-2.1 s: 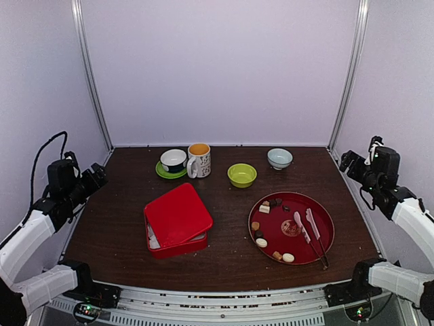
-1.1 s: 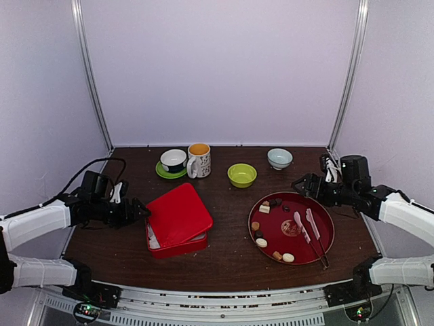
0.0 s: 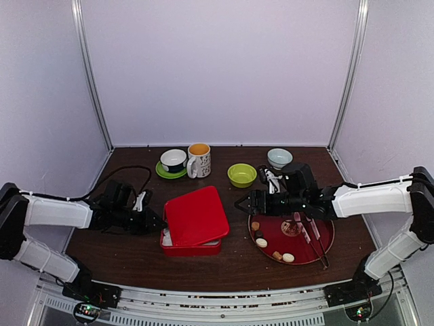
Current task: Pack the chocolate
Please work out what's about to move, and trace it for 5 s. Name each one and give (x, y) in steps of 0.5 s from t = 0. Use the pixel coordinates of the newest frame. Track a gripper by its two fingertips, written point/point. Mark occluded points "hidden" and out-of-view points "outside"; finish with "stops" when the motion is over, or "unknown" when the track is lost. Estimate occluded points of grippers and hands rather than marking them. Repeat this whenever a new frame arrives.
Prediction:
red square lid: (196, 216) (221, 221) (222, 221) (223, 221) (223, 220) (223, 219) (225, 221) (225, 221) (225, 221) (222, 218) (224, 205)
red box with white paper cups: (191, 229) (213, 232) stops
robot's left gripper: (164, 227)/(167, 226) (187, 226)/(190, 224) (184, 231)/(190, 229) (187, 237)/(193, 235) (183, 227)/(190, 225) (178, 218)/(185, 217) (167, 196)/(175, 196) (171, 195)/(180, 196) (190, 225)/(200, 227) (200, 224)/(208, 225) (194, 196)/(212, 208)
robot's right gripper: (235, 205)/(252, 207) (238, 209)/(254, 212) (243, 217)/(256, 222) (237, 220)/(248, 225) (239, 219)/(248, 223) (241, 218)/(245, 221) (243, 206)/(244, 207) (248, 208)/(258, 211) (247, 227)/(256, 228) (242, 225)/(244, 225) (243, 206)/(244, 207)

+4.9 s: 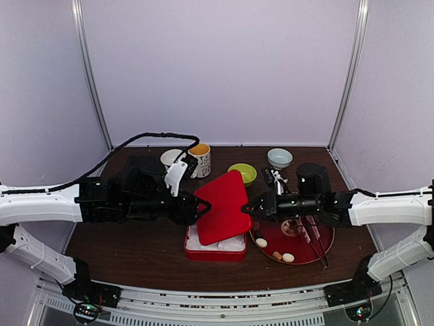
red square lid: (223, 207) (233, 188) (234, 174) (235, 169) (226, 173) (193, 169) (152, 187) (152, 207) (157, 219) (157, 222) (157, 223)
robot's left gripper: (194, 197)/(210, 206) (207, 183)/(233, 214) (215, 190)/(240, 220) (220, 181)/(241, 201) (218, 184)/(220, 186) (190, 172)/(192, 174) (130, 197)/(132, 196) (138, 219)/(139, 218) (137, 224)/(145, 221) (120, 225)/(140, 218) (114, 208)/(133, 201)
robot's right gripper: (242, 209)/(243, 210) (246, 179)/(247, 181) (253, 167)/(252, 169) (255, 161)/(255, 163) (257, 161)/(255, 168) (270, 165)/(269, 175) (283, 184)/(289, 190) (286, 206)/(298, 206) (294, 220)/(309, 218) (295, 226)/(314, 223) (299, 230)/(320, 230)

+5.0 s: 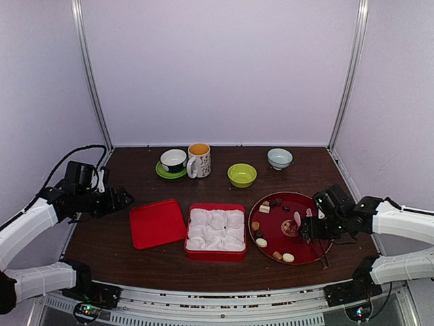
pink-tipped tongs: (312, 236) (311, 236) (306, 238) (306, 237) (305, 231) (296, 224) (286, 225) (284, 224) (284, 224) (282, 230) (282, 229)
robot's left gripper: (115, 207)/(133, 200) (124, 197)/(139, 190) (126, 197)/(141, 190) (129, 199)/(143, 193) (130, 200)/(145, 194) (134, 199)/(148, 193) (136, 196)/(150, 192) (137, 197)/(152, 193) (138, 197)/(153, 193) stops
robot's right gripper: (299, 231)/(320, 231) (301, 243)/(317, 243) (300, 244)/(313, 243) (302, 249)/(313, 247) (303, 238)/(310, 237) (294, 228)/(302, 227) (285, 234)/(294, 231) (281, 234)/(290, 231) (284, 231)/(293, 228) (281, 234)/(294, 229) (284, 243)/(296, 238)

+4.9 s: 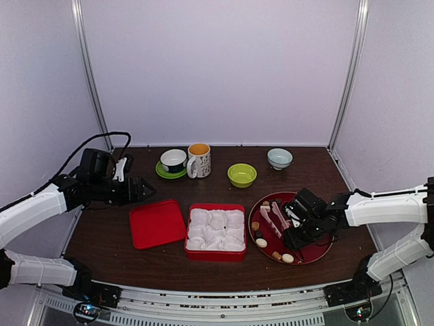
pink-tipped tongs: (282, 230) (282, 229) (280, 229) (284, 222) (285, 222) (285, 223) (287, 221) (284, 224) (282, 223) (282, 221) (281, 220)
robot's right gripper: (285, 243)/(297, 238) (283, 240)/(293, 236) (282, 240)/(288, 237) (283, 230)/(290, 227) (284, 234)/(292, 230) (286, 233)/(294, 228) (289, 230)/(297, 225) (283, 234)/(291, 229) (283, 235)/(290, 230) (281, 231)/(287, 226) (282, 229)/(286, 226)

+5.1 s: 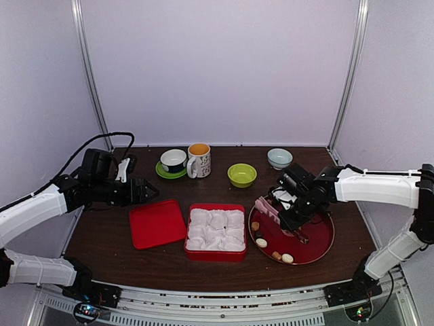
pink-tipped tongs: (281, 219) (273, 217) (265, 219) (263, 218) (270, 204) (277, 197) (281, 203) (285, 220) (285, 234) (282, 235) (280, 234)
white square chocolate: (260, 203) (247, 199) (239, 207) (238, 214) (238, 215) (238, 215) (239, 217) (234, 211) (231, 216) stops
robot's left gripper: (143, 196)/(159, 193) (144, 197)/(160, 194) (153, 202)/(168, 200) (164, 212)/(180, 211) (177, 219)/(191, 219) (186, 226)/(190, 225) (190, 222)/(191, 222) (187, 219)/(188, 219) (186, 216)/(192, 214) (181, 199)/(196, 194) (167, 186)/(184, 184)
robot's right gripper: (282, 227)/(287, 224) (272, 222)/(276, 219) (264, 231)/(268, 227) (263, 228)/(269, 222) (269, 209)/(275, 205) (277, 204)/(283, 200) (280, 210)/(286, 206) (286, 232)/(292, 228) (286, 246)/(293, 241) (283, 246)/(291, 240) (280, 245)/(289, 240)

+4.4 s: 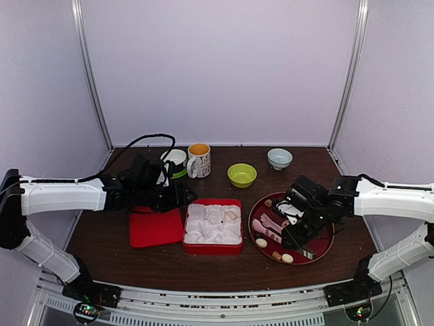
pink-tipped tongs: (282, 235) (281, 234) (279, 234) (280, 232) (278, 233) (278, 232) (277, 233) (277, 232) (281, 228) (285, 223) (286, 224)
round caramel-brown chocolate: (255, 226) (255, 226) (256, 225) (261, 221) (262, 220) (262, 220) (262, 220) (265, 221) (290, 228) (314, 235) hidden
robot's left gripper: (182, 202)/(196, 197) (169, 187)/(186, 184) (147, 181)/(166, 181) (130, 182)/(148, 181) (122, 185)/(142, 185) (113, 188)/(137, 188) (111, 189)/(136, 189) (111, 189)/(135, 190) (111, 189)/(135, 190) (111, 189)/(135, 190) (117, 191)/(140, 191)
robot's right gripper: (283, 246)/(291, 240) (281, 246)/(289, 240) (279, 243)/(287, 237) (282, 239)/(290, 234) (282, 238)/(291, 233) (279, 244)/(298, 232) (279, 246)/(295, 237) (280, 243)/(289, 238) (285, 241)/(290, 238) (285, 230)/(290, 228) (286, 234)/(291, 231)

